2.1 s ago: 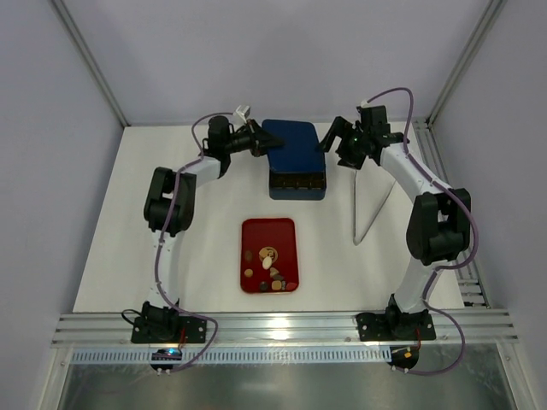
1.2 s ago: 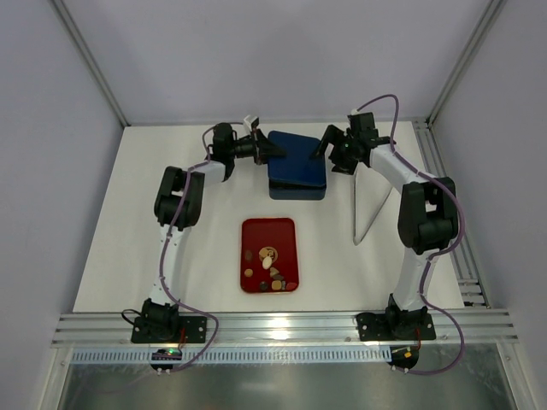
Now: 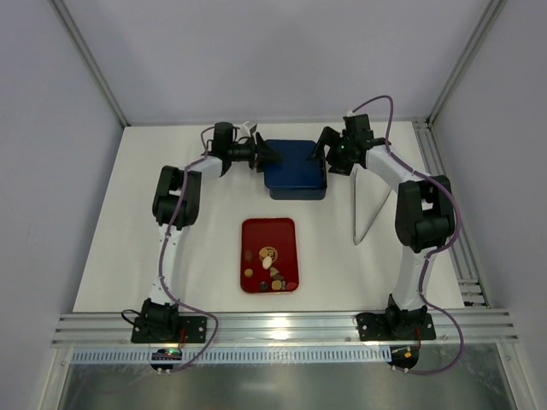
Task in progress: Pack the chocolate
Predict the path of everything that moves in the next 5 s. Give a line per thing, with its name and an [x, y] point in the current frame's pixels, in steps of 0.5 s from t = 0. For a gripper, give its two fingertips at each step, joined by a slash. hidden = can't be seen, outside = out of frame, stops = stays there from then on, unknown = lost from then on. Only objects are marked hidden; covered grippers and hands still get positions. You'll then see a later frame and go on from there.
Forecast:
dark blue tin lid: [293, 164] [287, 164] [281, 165] [276, 166] [273, 167] [273, 167] [273, 167] [274, 166] [276, 167] stops
dark blue chocolate tin base: [297, 174] [295, 174] [289, 175] [285, 175] stops
robot's left gripper: [280, 166]/[282, 160] [274, 167]/[278, 158] [268, 168]/[274, 158] [261, 169]/[267, 159] [256, 168]/[261, 159] [253, 170]/[258, 161] [249, 175]/[255, 166] [248, 170]/[255, 163] [250, 171]/[258, 165] [252, 174]/[261, 169] [254, 174]/[265, 171]
robot's right gripper: [308, 160]/[328, 171] [309, 161]/[328, 171] [309, 164]/[329, 174] [309, 165]/[329, 176] [308, 169]/[327, 179] [307, 169]/[326, 179] [302, 167]/[321, 177] [298, 166]/[317, 175] [296, 166]/[315, 175] stops

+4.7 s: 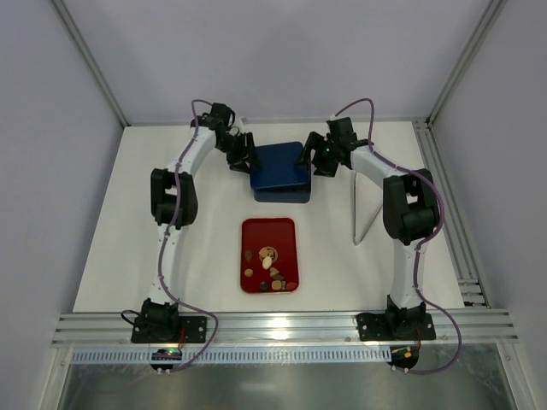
robot's right gripper: [296, 165]/[313, 173] [295, 166]/[312, 173] [297, 169]/[311, 175] [295, 170]/[309, 176] [295, 174]/[308, 180] [294, 175]/[307, 180] [295, 175]/[307, 181] [296, 175]/[306, 180] [297, 179]/[306, 182] stops

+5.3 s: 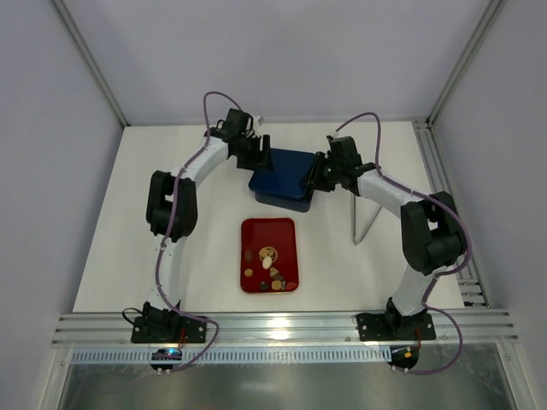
robot's left gripper: [257, 170]/[273, 169] [261, 171]/[277, 171] [260, 171]/[275, 172] [261, 171]/[276, 174] [264, 172]/[278, 177] [264, 172]/[276, 178] [266, 172]/[278, 180] [261, 173]/[278, 184] [250, 177]/[273, 182] [252, 168]/[272, 163] [262, 166]/[279, 158]
robot's right gripper: [301, 183]/[308, 186] [305, 185]/[314, 188] [314, 185]/[329, 192] [307, 166]/[324, 177] [305, 169]/[321, 181] [308, 169]/[320, 179] [311, 169]/[319, 175] [310, 174]/[321, 183] [309, 172]/[324, 183] [306, 179]/[321, 189] [308, 184]/[318, 191]

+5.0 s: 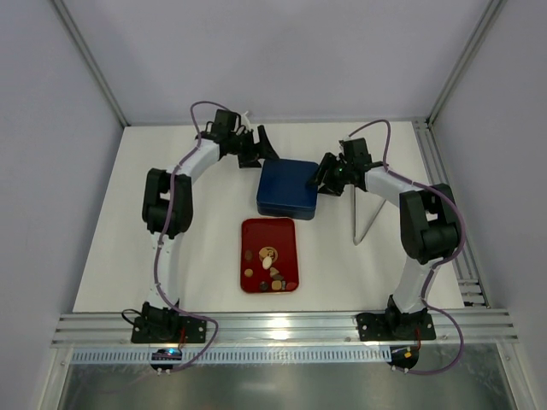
robot's left gripper: [262, 166]/[278, 159] [263, 170]/[278, 162] [252, 183]/[269, 177] [252, 197]/[269, 191] [256, 194]/[265, 191] [257, 193]/[265, 190] [256, 192]/[266, 189] [243, 185]/[264, 181] [249, 173]/[268, 168] [254, 178]/[269, 172] [255, 177]/[268, 171]
robot's right gripper: [307, 184]/[318, 191] [308, 185]/[317, 190] [304, 190]/[319, 196] [298, 196]/[316, 205] [299, 196]/[314, 204] [301, 194]/[314, 200] [302, 193]/[315, 199] [305, 174]/[322, 183] [305, 174]/[320, 183] [307, 172]/[315, 178] [307, 169]/[314, 174]

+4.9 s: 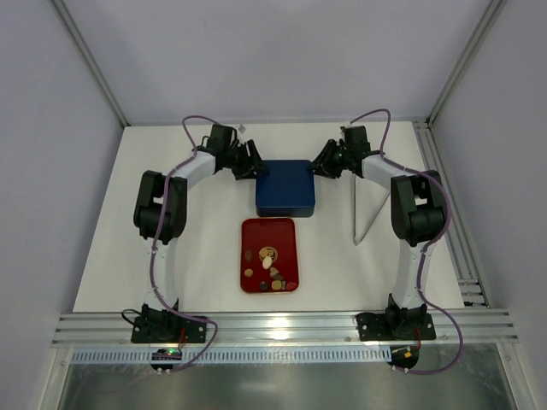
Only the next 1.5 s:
robot's left gripper: [257, 177]/[268, 172] [241, 161]/[260, 155] [215, 170]/[238, 166] [196, 202]/[221, 202]
robot's right gripper: [308, 169]/[314, 173] [311, 155]/[324, 164] [344, 150]/[366, 157] [362, 192]/[387, 198]

